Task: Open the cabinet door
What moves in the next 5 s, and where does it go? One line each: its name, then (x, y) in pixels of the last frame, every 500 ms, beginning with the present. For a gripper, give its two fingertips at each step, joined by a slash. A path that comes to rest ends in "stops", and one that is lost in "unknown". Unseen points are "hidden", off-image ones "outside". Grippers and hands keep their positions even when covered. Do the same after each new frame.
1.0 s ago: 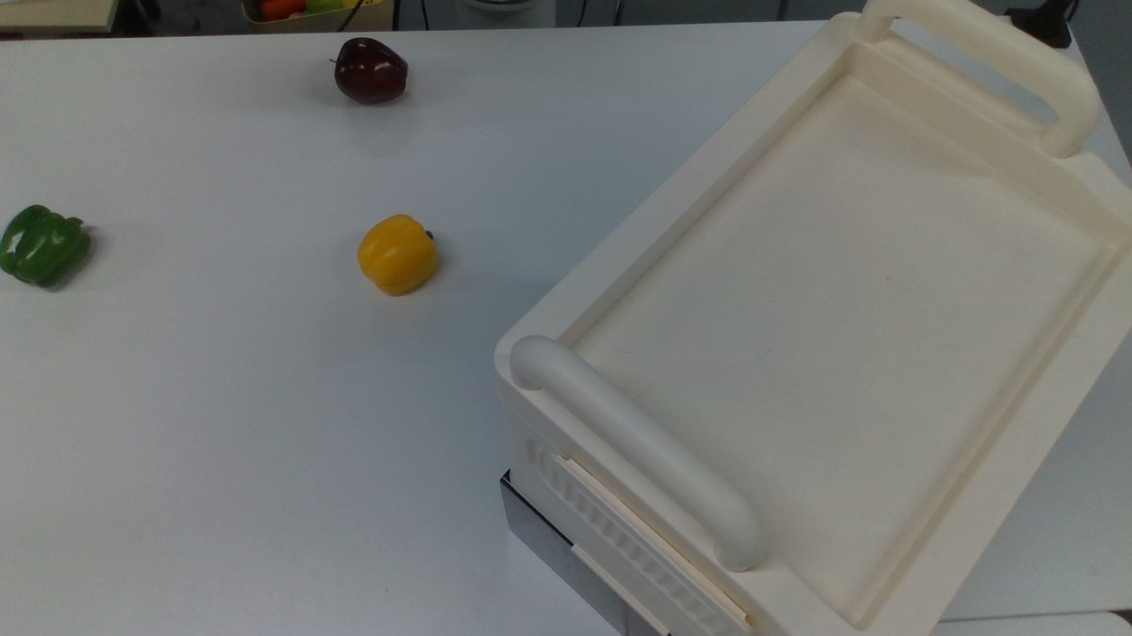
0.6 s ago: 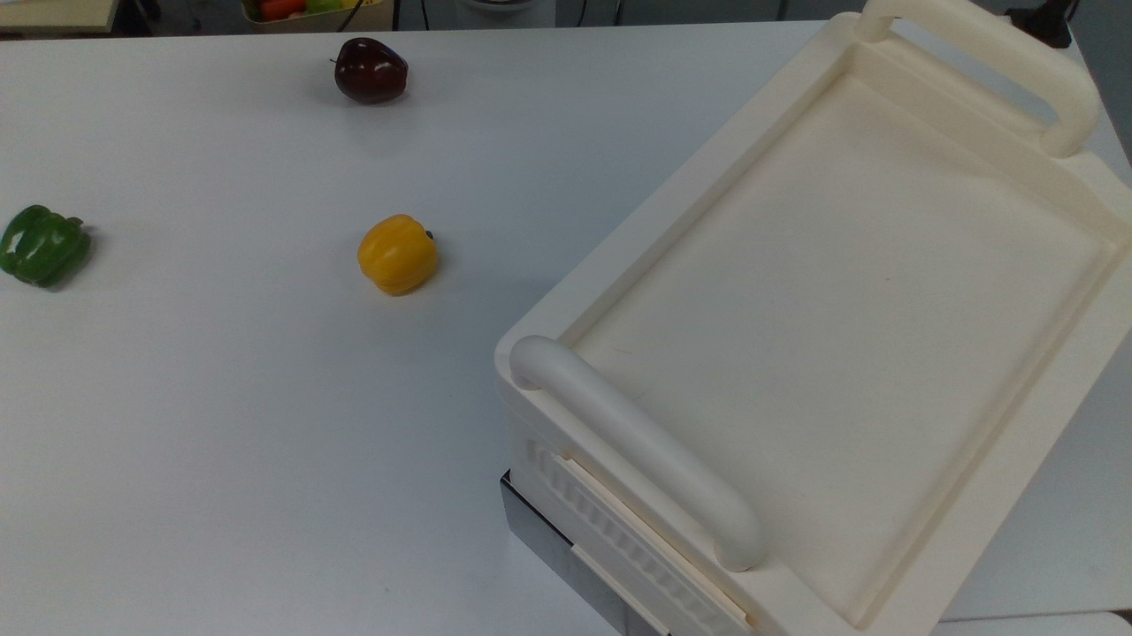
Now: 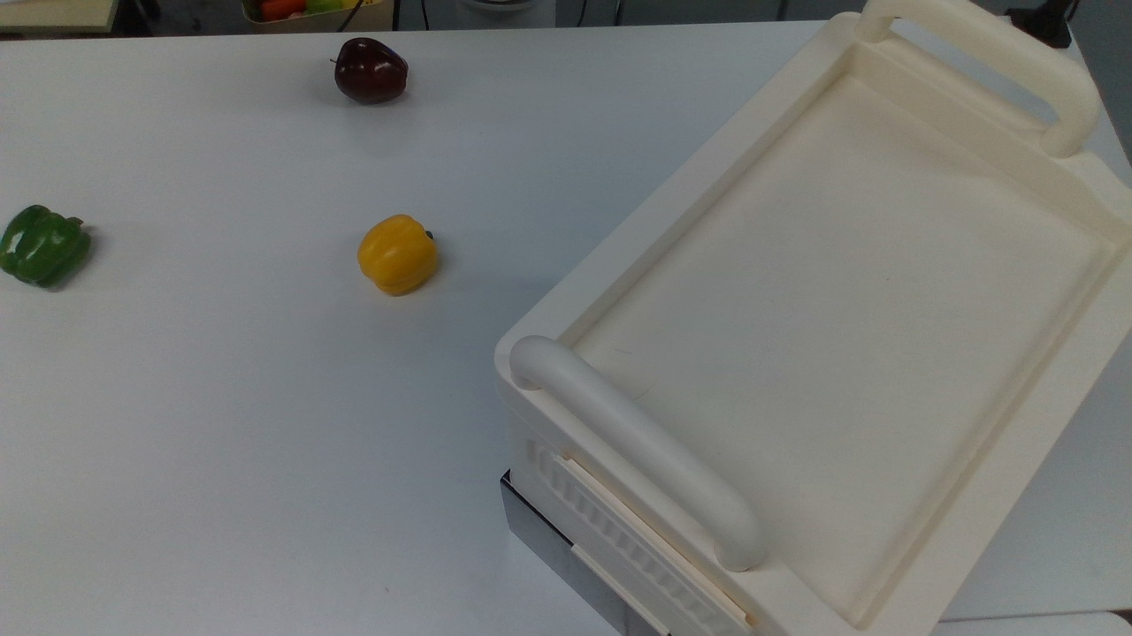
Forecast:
black robot gripper: outside outside outside outside outside (163, 4)/(269, 5) (170, 21)/(273, 24) (175, 33)/(278, 37) (218, 53)/(329, 50) (340, 94)/(452, 62) (507, 132)/(598, 89)

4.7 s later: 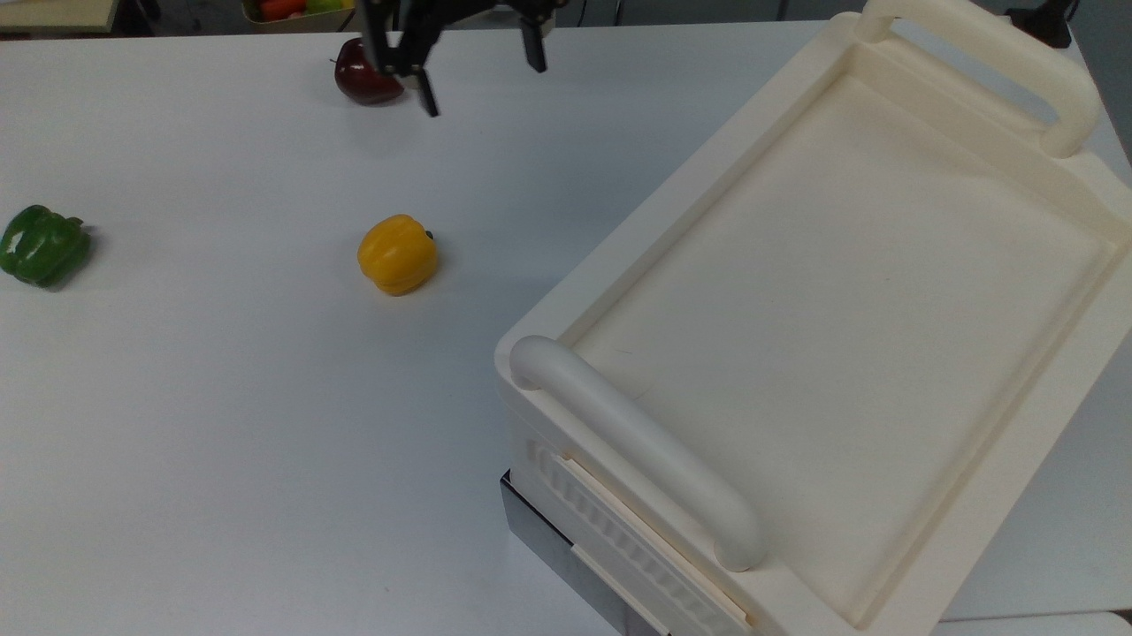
cream cabinet door: hidden hidden hidden hidden hidden hidden hidden (619, 183) (605, 177) (598, 175) (592, 173)
black robot gripper: (433, 113)/(540, 69) (579, 151)/(657, 108) (653, 165)/(708, 124) (696, 176)/(740, 136) (715, 177)/(754, 136) (706, 161)/(740, 119) (564, 117)/(630, 79) (394, 66)/(497, 39) (271, 32)/(381, 39) (252, 15)/(360, 34) (235, 0)/(341, 30)

